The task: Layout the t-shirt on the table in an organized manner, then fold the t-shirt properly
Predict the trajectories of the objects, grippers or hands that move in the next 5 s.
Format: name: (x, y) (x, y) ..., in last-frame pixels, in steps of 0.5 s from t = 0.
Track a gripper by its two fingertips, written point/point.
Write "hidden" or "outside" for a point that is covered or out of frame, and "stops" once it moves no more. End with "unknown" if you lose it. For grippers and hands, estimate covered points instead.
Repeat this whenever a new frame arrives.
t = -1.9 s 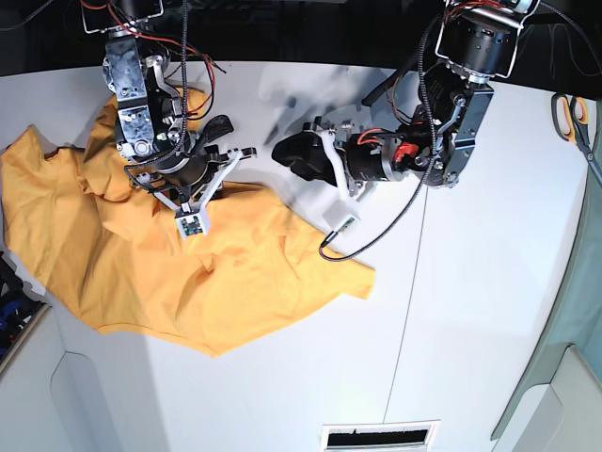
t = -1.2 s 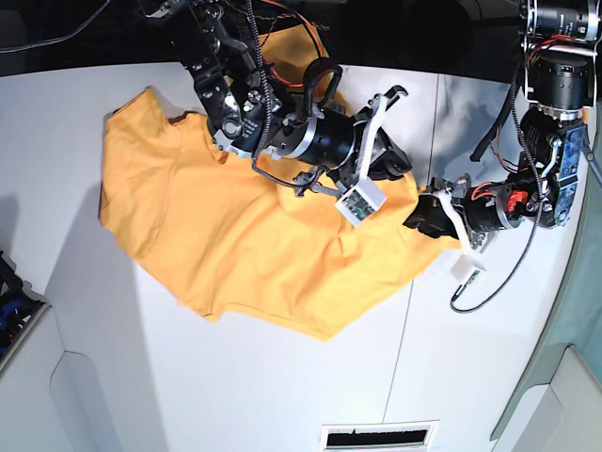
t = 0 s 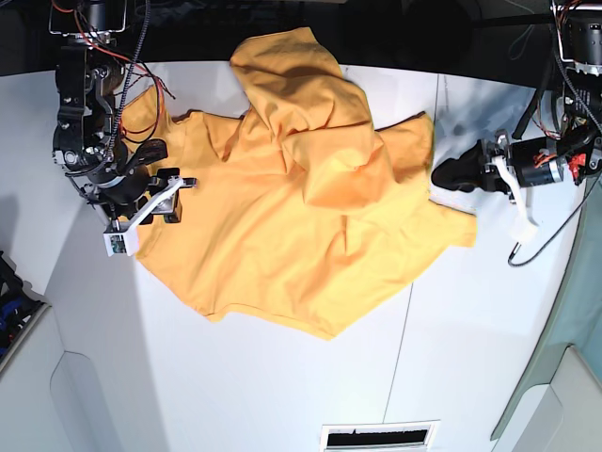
orange t-shirt: (290, 200) (290, 200) (293, 201) (286, 205) (279, 205) (272, 202) (265, 199) (271, 200) (283, 200) (300, 201) (332, 206)
robot's left gripper: (446, 186)/(431, 182) (404, 160)/(387, 157) (427, 160)/(425, 160) (485, 236)/(483, 235) (483, 347)/(482, 346) (328, 312)/(327, 311) (336, 336)/(316, 321) (404, 267)/(379, 258) (389, 265)/(373, 261) (474, 293)/(473, 292) (526, 291)/(525, 291)
robot's right gripper: (185, 225)/(161, 226) (206, 211)/(184, 212) (186, 211)/(184, 212) (132, 220)/(131, 221) (129, 224)/(128, 224) (139, 221)/(137, 222) (150, 219)/(149, 219) stops

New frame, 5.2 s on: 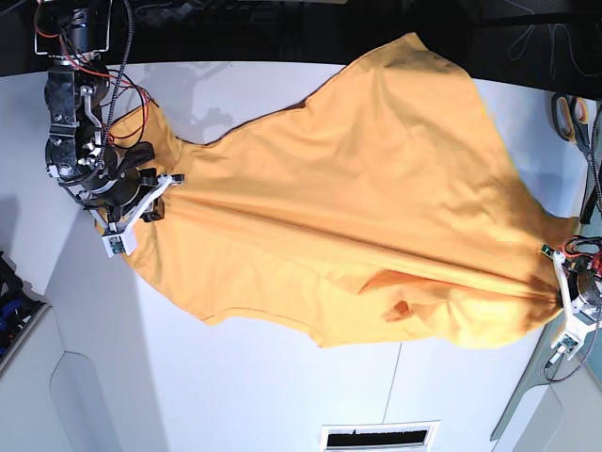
orange t-shirt: (344, 208) (332, 205) (320, 202) (325, 202) (321, 209) (309, 204) (298, 198) (287, 193) (267, 189) (258, 186) (256, 189)
robot's left gripper: (557, 304)/(556, 303) (560, 298)/(540, 286) (480, 219)/(461, 206) (476, 169)/(473, 168) (513, 188)/(510, 187) (494, 159)/(489, 156) (487, 213)/(483, 211) (487, 169)/(484, 168) (475, 172)/(472, 170) (470, 192)/(468, 190) (441, 170)/(438, 168)
robot's right gripper: (156, 218)/(154, 218) (149, 241)/(148, 241) (152, 324)/(130, 322) (158, 270)/(158, 270) (109, 215)/(109, 215) (87, 239)/(87, 239) (197, 294)/(197, 294) (142, 268)/(142, 268) (105, 253)/(105, 253) (81, 220)/(80, 220) (80, 164)/(80, 164)

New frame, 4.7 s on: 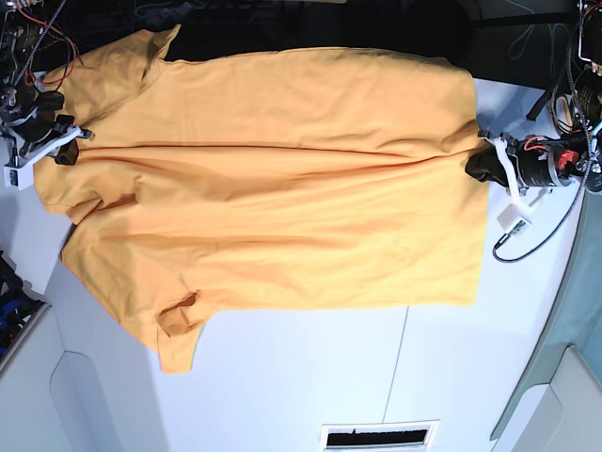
orange t-shirt: (257, 186) (255, 191) (270, 211) (276, 220) (275, 221) (270, 227) (270, 228) (269, 228) (268, 228) (267, 227) (261, 212)
robot's left gripper: (466, 172)/(463, 170) (442, 204)/(439, 203) (468, 266)/(466, 266) (453, 242)/(447, 239) (440, 154)/(434, 150) (449, 196)/(442, 193) (450, 164)/(434, 153) (492, 161)/(473, 155) (489, 127)/(467, 121) (442, 109)/(440, 108) (471, 115)/(469, 114)
robot's right gripper: (78, 172)/(78, 172) (82, 193)/(82, 193) (81, 230)/(81, 230) (39, 209)/(39, 209) (48, 142)/(48, 142) (74, 168)/(74, 168) (49, 138)/(29, 128) (99, 124)/(77, 119) (111, 125)/(89, 119) (105, 119)/(104, 119) (67, 86)/(66, 86)

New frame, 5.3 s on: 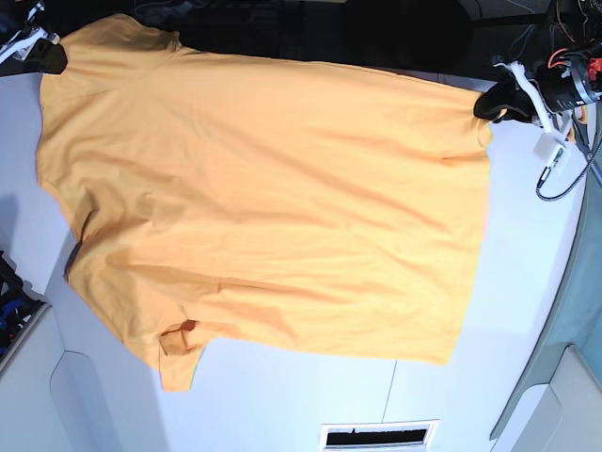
orange t-shirt: (258, 203) (265, 219) (264, 240) (264, 241) (264, 240) (262, 231) (257, 215) (251, 199) (249, 194) stops
robot's left gripper: (478, 118)/(476, 116) (510, 160)/(508, 159) (484, 210)/(482, 209) (475, 202)/(459, 196) (501, 180)/(477, 176) (491, 188)/(467, 189) (470, 172)/(468, 172) (480, 128)/(478, 127) (480, 146)/(465, 139) (479, 198)/(457, 185) (483, 244)/(458, 237)
robot's right gripper: (58, 70)/(57, 70) (40, 120)/(39, 120) (62, 185)/(61, 185) (76, 190)/(58, 181) (32, 140)/(16, 127) (70, 168)/(54, 153) (72, 150)/(71, 149) (48, 107)/(47, 106) (27, 131)/(11, 122) (0, 253)/outside (61, 249)/(44, 237)

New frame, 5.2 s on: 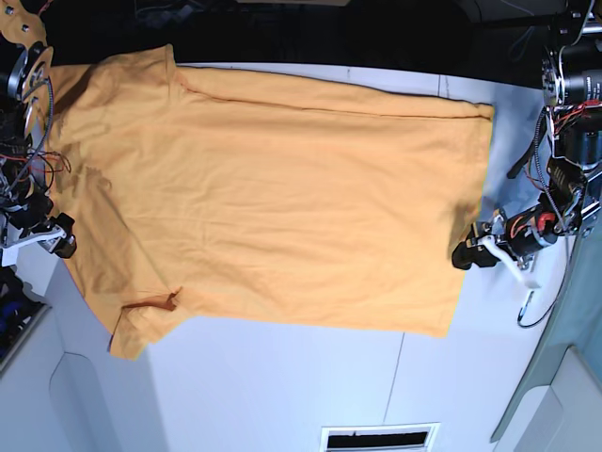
orange t-shirt: (249, 194) (250, 193) (247, 176) (239, 153) (239, 153) (239, 153) (243, 152) (238, 146) (238, 130) (242, 122) (242, 122)
robot's left gripper: (478, 261)/(454, 262) (444, 257)/(443, 257) (478, 268)/(477, 268) (479, 204)/(471, 202) (488, 254)/(467, 249) (469, 249)/(446, 245) (435, 240)/(434, 240) (458, 236)/(457, 235) (475, 167)/(474, 166) (469, 165)/(455, 153) (494, 180)/(471, 170)
robot's right gripper: (75, 254)/(59, 243) (87, 249)/(86, 248) (53, 239)/(53, 238) (44, 165)/(43, 164) (24, 229)/(4, 222) (64, 239)/(45, 230) (104, 246)/(103, 245) (70, 251)/(68, 251) (45, 169)/(44, 169) (75, 140)/(56, 137) (54, 162)/(54, 162)

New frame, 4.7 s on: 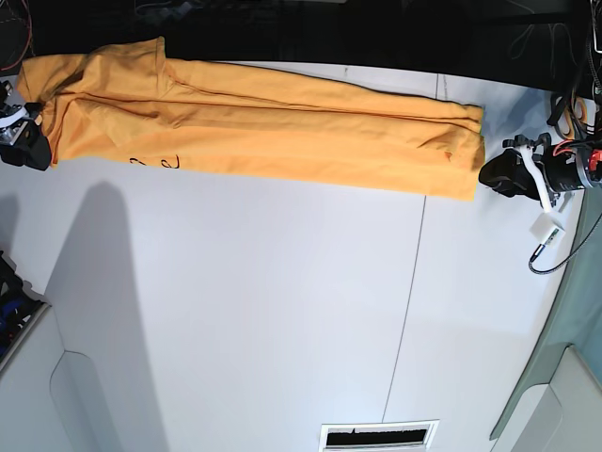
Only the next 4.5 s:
orange t-shirt: (242, 122) (243, 122) (244, 121) (245, 120) (218, 120) (191, 120) (185, 120) (188, 120) (180, 136) (171, 153)
robot's left gripper: (491, 187)/(476, 177) (490, 164)/(467, 157) (471, 151)/(451, 148) (450, 157)/(447, 156) (345, 162)/(342, 159) (250, 142)/(229, 116) (237, 149)/(215, 124) (315, 182)/(290, 166) (418, 170)/(393, 160) (330, 135)/(307, 127)
robot's right gripper: (47, 169)/(27, 166) (74, 129)/(74, 129) (83, 130)/(83, 130) (84, 133)/(84, 133) (85, 134)/(85, 134) (90, 147)/(74, 145) (28, 158)/(1, 152) (75, 125)/(49, 120) (47, 140)/(46, 139) (76, 209)/(75, 209)

